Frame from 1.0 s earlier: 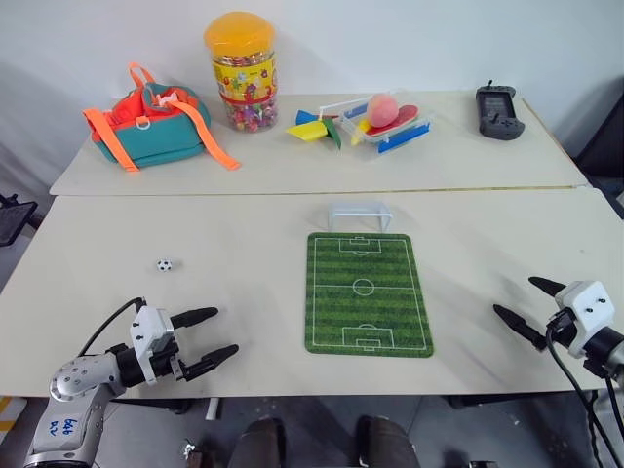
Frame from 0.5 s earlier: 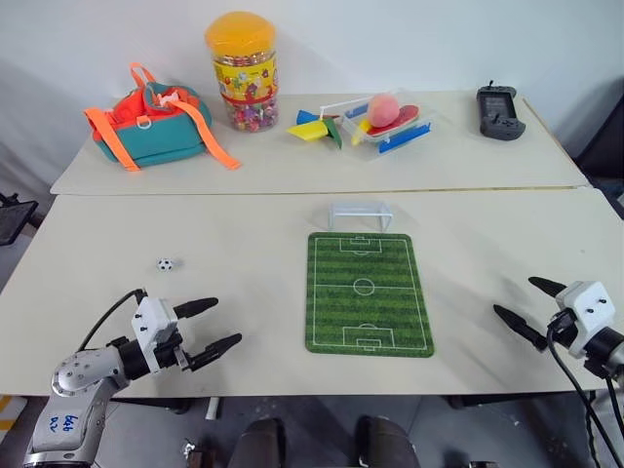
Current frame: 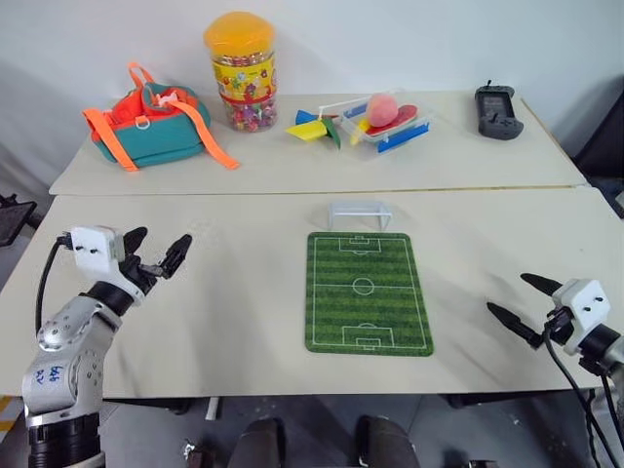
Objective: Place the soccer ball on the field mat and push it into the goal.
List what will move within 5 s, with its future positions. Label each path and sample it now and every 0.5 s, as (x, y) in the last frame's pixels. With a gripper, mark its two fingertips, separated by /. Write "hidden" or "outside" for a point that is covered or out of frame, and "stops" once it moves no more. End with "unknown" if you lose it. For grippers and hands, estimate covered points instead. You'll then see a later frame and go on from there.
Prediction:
small black and white soccer ball: (165, 264) (168, 263) (163, 264) (246, 276) (323, 314) (373, 339) (374, 341) (377, 342) (374, 346) (374, 335) (381, 319)
left gripper: (145, 229)/(190, 236) (145, 262)/(186, 262) (162, 260)/(177, 262) (248, 271)/(259, 280) (329, 308)/(334, 324) (379, 330)/(383, 351) (379, 333)/(384, 353) (384, 329)/(388, 355) (387, 319)/(392, 372) (399, 332)/(396, 382) (386, 351)/(387, 361)
right gripper: (521, 275)/(487, 304) (521, 283)/(487, 311) (519, 281)/(486, 308) (517, 271)/(487, 304) (517, 308)/(492, 349) (525, 333)/(502, 381) (535, 342)/(510, 390) (540, 343)/(514, 390) (541, 341)/(514, 387) (541, 340)/(513, 385) (545, 335)/(513, 378)

